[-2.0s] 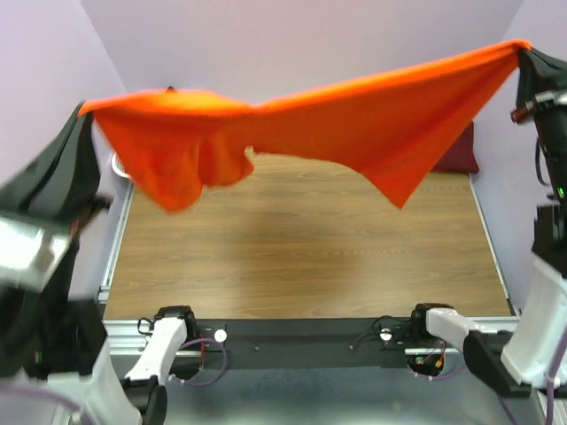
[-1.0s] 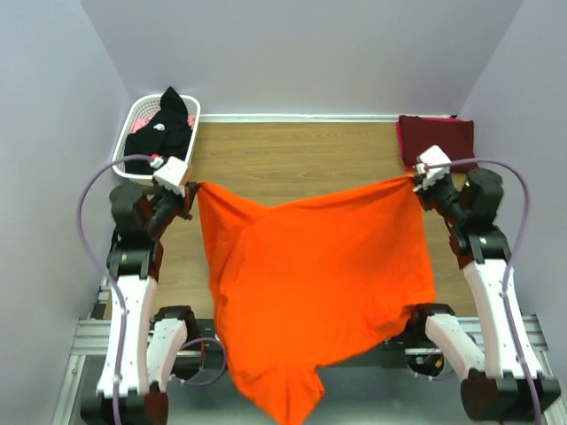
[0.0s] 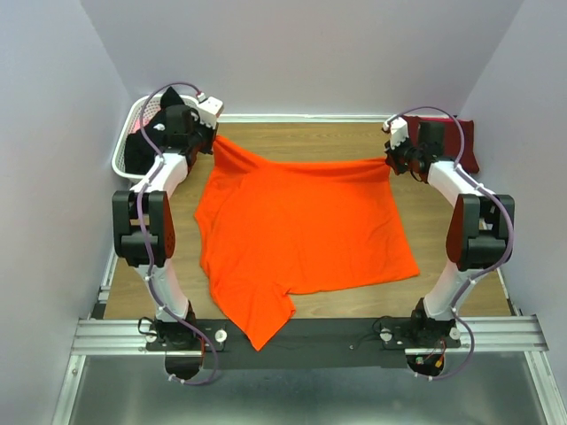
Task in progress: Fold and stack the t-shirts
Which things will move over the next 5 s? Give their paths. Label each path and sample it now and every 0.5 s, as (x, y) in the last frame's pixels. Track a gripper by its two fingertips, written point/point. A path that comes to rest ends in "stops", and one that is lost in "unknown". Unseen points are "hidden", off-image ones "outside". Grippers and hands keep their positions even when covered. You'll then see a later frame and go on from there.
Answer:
orange t-shirt: (296, 233) (297, 236) (299, 244) (299, 246) (299, 245) (299, 247) (299, 248) (299, 248) (299, 247) (294, 238) (293, 233)
robot's left gripper: (214, 137)/(214, 137) (219, 155)/(219, 155) (230, 188)/(230, 188) (225, 217)/(225, 217) (223, 202)/(223, 202) (224, 227)/(224, 227) (192, 193)/(203, 202) (192, 193)/(202, 198) (201, 201)/(204, 202) (196, 194)/(196, 194) (191, 177)/(200, 183)
robot's right gripper: (387, 161)/(387, 161) (387, 160)/(387, 160) (390, 164)/(390, 164) (392, 180)/(392, 180) (395, 173)/(395, 173) (395, 187)/(396, 185) (391, 178)/(400, 169) (383, 191)/(387, 188) (384, 190)/(388, 187) (385, 188)/(389, 186) (375, 183)/(384, 178)

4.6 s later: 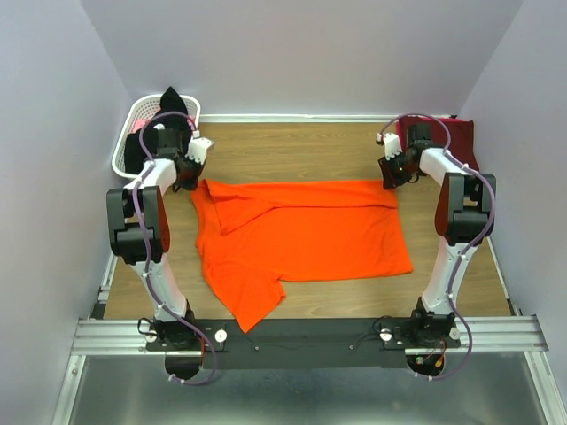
robot's left gripper: (195, 186)/(195, 186) (197, 181)/(206, 188) (226, 223)/(233, 231) (230, 228)/(230, 228) (230, 228)/(230, 228) (230, 228)/(230, 228) (229, 223)/(229, 223) (227, 226)/(227, 226) (226, 229)/(226, 229) (227, 235)/(227, 235) (206, 181)/(213, 187)
robot's right gripper: (384, 188)/(390, 185) (367, 179)/(376, 174) (303, 182)/(310, 178) (268, 195)/(275, 192) (256, 202)/(262, 199) (256, 203)/(259, 201) (257, 201)/(257, 201) (258, 200)/(258, 200) (262, 208)/(262, 208) (264, 215)/(265, 215) (275, 186)/(280, 183)

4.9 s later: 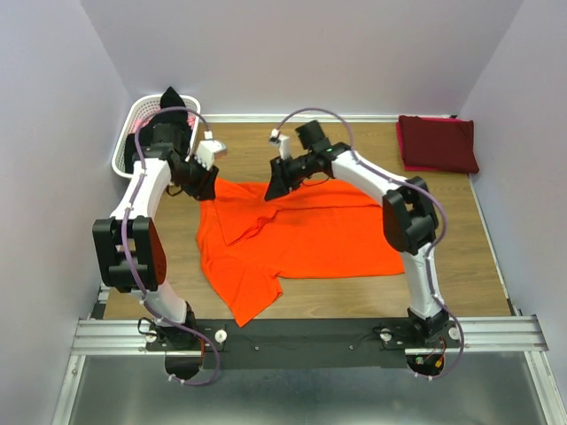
robot's left gripper: (210, 191)/(216, 197) (212, 181)/(217, 184) (211, 188)/(217, 190) (213, 200)/(213, 200) (207, 205)/(210, 206) (210, 211)/(216, 217) (241, 230)/(245, 241) (251, 228)/(254, 234) (248, 226)/(252, 234) (232, 230)/(236, 237) (227, 240)/(231, 248)
robot's right gripper: (266, 199)/(271, 196) (301, 184)/(304, 182) (319, 186)/(323, 185) (321, 190)/(324, 189) (322, 192)/(326, 191) (301, 190)/(305, 189) (273, 206)/(278, 204) (290, 201)/(296, 200) (292, 204)/(298, 202) (268, 208)/(274, 205) (263, 218)/(269, 215)

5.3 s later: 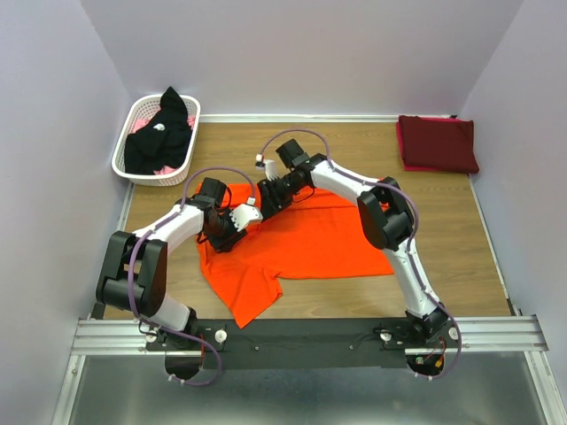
robot's left gripper: (226, 241)/(230, 250) (228, 244)/(229, 245) (229, 240)/(229, 240) (229, 240)/(229, 240) (229, 240)/(229, 240) (230, 238)/(230, 238) (230, 236)/(230, 236) (230, 236)/(230, 236) (230, 236)/(230, 236) (231, 236)/(231, 236) (233, 228)/(233, 228)
robot's right gripper: (260, 221)/(266, 218) (262, 222)/(263, 222) (263, 222)/(263, 222) (264, 222)/(268, 219) (267, 228)/(273, 224) (270, 227)/(271, 227) (269, 225)/(270, 225) (260, 232)/(269, 226) (264, 229)/(270, 224) (269, 224)/(269, 224) (269, 219)/(269, 219)

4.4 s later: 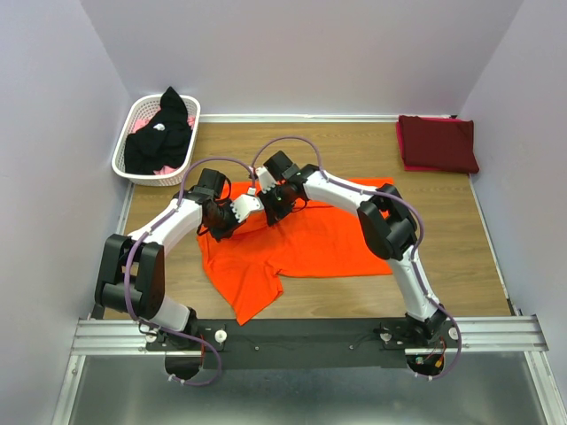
orange t-shirt: (294, 234) (294, 234) (294, 234) (294, 234) (294, 234) (295, 229) (296, 224) (297, 215) stops
robot's left gripper: (231, 236)/(231, 236) (232, 231)/(232, 231) (232, 229)/(232, 229) (233, 231)/(233, 231) (235, 237)/(236, 240) (244, 208)/(249, 217) (226, 199)/(232, 204) (225, 174)/(236, 184) (219, 220)/(225, 235) (223, 241)/(226, 255) (223, 241)/(226, 254)
robot's right gripper: (269, 225)/(269, 224) (269, 222)/(269, 222) (273, 217)/(273, 217) (276, 217)/(276, 217) (282, 211)/(282, 211) (345, 186)/(348, 185) (367, 193)/(370, 192) (359, 177)/(379, 172) (380, 214)/(392, 202) (391, 248)/(397, 238) (398, 251)/(403, 242)

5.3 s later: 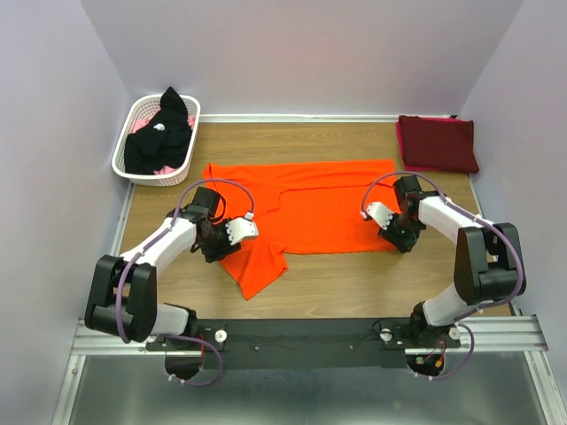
orange t-shirt: (298, 213) (298, 214) (298, 213) (299, 210) (296, 205) stops
robot's left gripper: (220, 246)/(223, 259) (220, 252)/(221, 257) (216, 252)/(216, 252) (210, 233)/(210, 233) (213, 211)/(213, 211) (213, 208)/(213, 208) (213, 206)/(213, 206) (212, 201)/(214, 206) (189, 201)/(195, 210) (203, 224)/(208, 229) (207, 227)/(207, 227)
robot's right gripper: (402, 251)/(404, 246) (402, 247)/(402, 247) (406, 244)/(406, 244) (407, 226)/(407, 226) (401, 206)/(401, 206) (397, 201)/(397, 201) (395, 197)/(395, 197) (392, 196)/(396, 189) (401, 197)/(410, 192) (389, 216)/(398, 215) (394, 219)/(394, 219)

